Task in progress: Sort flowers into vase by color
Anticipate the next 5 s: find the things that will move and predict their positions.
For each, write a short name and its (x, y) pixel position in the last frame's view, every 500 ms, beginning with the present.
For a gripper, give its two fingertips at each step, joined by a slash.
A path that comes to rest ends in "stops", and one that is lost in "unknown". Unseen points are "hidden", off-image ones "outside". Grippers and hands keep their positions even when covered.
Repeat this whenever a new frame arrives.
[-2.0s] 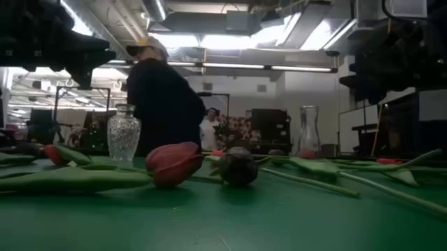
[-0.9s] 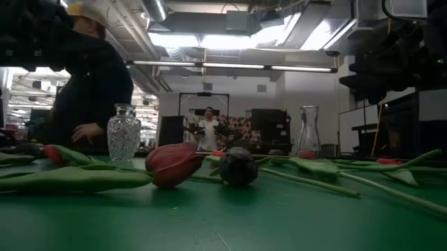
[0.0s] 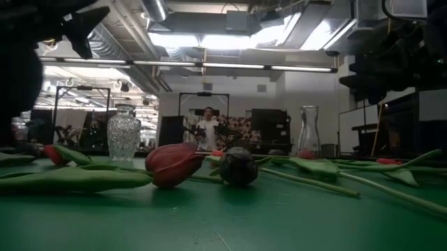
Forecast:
red tulip with green stem: (94, 162) (94, 162) (94, 162) (94, 162) (94, 162) (94, 162) (94, 162) (94, 162) (92, 161) (86, 154) (113, 117)
dark purple tulip: (237, 166) (237, 166) (237, 166) (237, 166) (237, 166) (237, 166) (237, 166) (237, 166) (239, 165) (249, 163) (270, 121)
red tulip with green stem: (269, 171) (269, 171) (269, 171) (269, 171) (269, 171) (269, 171) (269, 171) (269, 171) (269, 170) (270, 168) (280, 167)
robot's left gripper: (108, 6)/outside outside (120, 28)/(115, 15) (145, 18)/(142, 5) (133, 92)/(130, 86) (90, 143)/(78, 142) (96, 150)/(84, 153) (108, 151)/(97, 152) (96, 167)/(85, 169) (93, 167)/(92, 167) (127, 117)/(126, 117)
robot's right gripper: (351, 75)/(342, 87) (351, 75)/(342, 87) (348, 65)/(341, 78) (349, 65)/(341, 78) (349, 68)/(341, 82) (349, 74)/(342, 87) stops

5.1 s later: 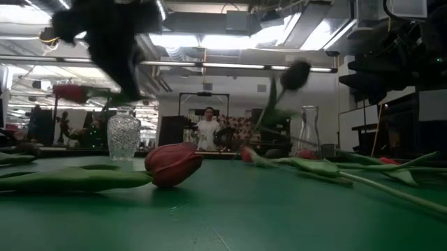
red tulip with green stem: (126, 102) (149, 53) (177, 42) (204, 32) (210, 35) (216, 33) (219, 36) (220, 39) (220, 43) (218, 40) (217, 37)
dark purple tulip: (278, 103) (298, 149) (294, 154) stops
robot's left gripper: (140, 97)/(139, 97) (160, 53)/(159, 54) (181, 43)/(180, 44) (205, 30)/(205, 31) (209, 29)/(208, 30) (218, 23)/(217, 24) (219, 21)/(218, 22) (219, 21)/(219, 22) (219, 22)/(218, 23) (222, 15)/(220, 17) (225, 9)/(222, 15)
robot's right gripper: (349, 73)/(342, 86) (346, 72)/(341, 85) (331, 15)/(327, 35) (254, 1)/(253, 24) (227, 25)/(228, 47) (220, 25)/(221, 48) (220, 35)/(222, 57) (217, 45)/(219, 66) (219, 55)/(219, 56) (216, 51)/(216, 51) (215, 48)/(215, 48)

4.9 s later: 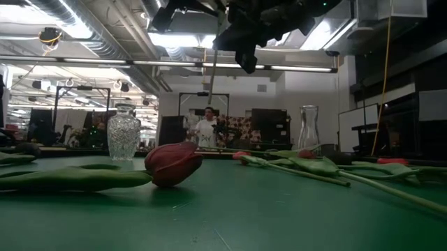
red tulip with green stem: (217, 37) (218, 36) (218, 36) (218, 37) (219, 38) (218, 38) (218, 38) (218, 39) (224, 42) (263, 41) (287, 42)
robot's left gripper: (225, 9)/(222, 15) (226, 6)/(222, 13) (224, 7)/(220, 13) (223, 10)/(219, 16) (222, 12)/(218, 18) (222, 12)/(218, 18) (223, 11)/(220, 16) (221, 11)/(216, 19) (217, 7)/(212, 19) (208, 17)/(208, 24) outside
robot's right gripper: (215, 48)/(215, 48) (215, 47)/(215, 48) (215, 47)/(215, 48) (215, 48)/(215, 48) (215, 48)/(215, 49) (216, 48)/(216, 48) (215, 48)/(215, 49) (215, 48)/(215, 48) (216, 54)/(216, 55) (256, 59)/(256, 60) (296, 54)/(296, 55)

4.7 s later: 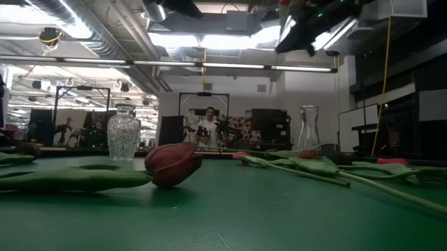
red tulip with green stem: (279, 40) (293, 43) (308, 45) (314, 53) (310, 70) (304, 91) (306, 100) stops
robot's left gripper: (202, 16)/(200, 15) outside outside (153, 1)/outside (153, 5)/(153, 0) (152, 7)/(153, 1) (193, 54)/(194, 50) (198, 38)/(198, 29) outside outside outside
robot's right gripper: (279, 52)/(279, 52) (303, 56)/(303, 56) (316, 58)/(316, 58) (312, 72)/(313, 72) (312, 77)/(313, 78) (312, 75)/(316, 82) (317, 75)/(321, 81) (321, 74)/(325, 83) (302, 66)/(307, 78) (271, 128)/(282, 134) (259, 147)/(271, 146)

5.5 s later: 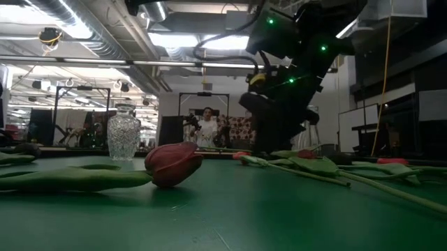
dark purple tulip: (293, 154) (293, 154) (293, 154) (293, 154) (293, 154) (293, 155) (285, 145) (277, 136) (277, 134) (277, 148) (275, 156)
red tulip with green stem: (279, 167) (279, 167) (279, 167) (279, 167) (279, 167) (279, 167) (268, 135) (257, 103) (258, 49) (273, 15) (297, 8)
dusty pink tulip: (346, 176) (346, 176) (346, 176) (346, 176) (346, 176) (346, 176) (342, 155) (339, 134) (347, 118) (367, 149) (377, 174)
robot's right gripper: (256, 154)/(268, 154) (238, 129)/(249, 132) (274, 114)/(284, 119) (263, 137)/(275, 143) (260, 160)/(272, 165) (259, 169)/(272, 174) (267, 173)/(269, 174) (239, 117)/(239, 117) (242, 33)/(242, 33) outside outside

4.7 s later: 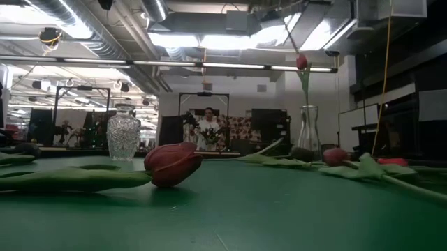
red tulip with green stem: (281, 10) (308, 6) (311, 9) (309, 10) (307, 7) (282, 18) (282, 19) (282, 20) (283, 21) (284, 23) (285, 28)
robot's left gripper: outside outside outside outside outside outside (263, 10)/outside (279, 9)/outside (282, 12)/(282, 0) (282, 22)/(283, 10) (288, 39)/(289, 28)
robot's right gripper: outside outside outside outside outside (278, 1)/(278, 1) outside outside outside outside (274, 2)/(274, 3)

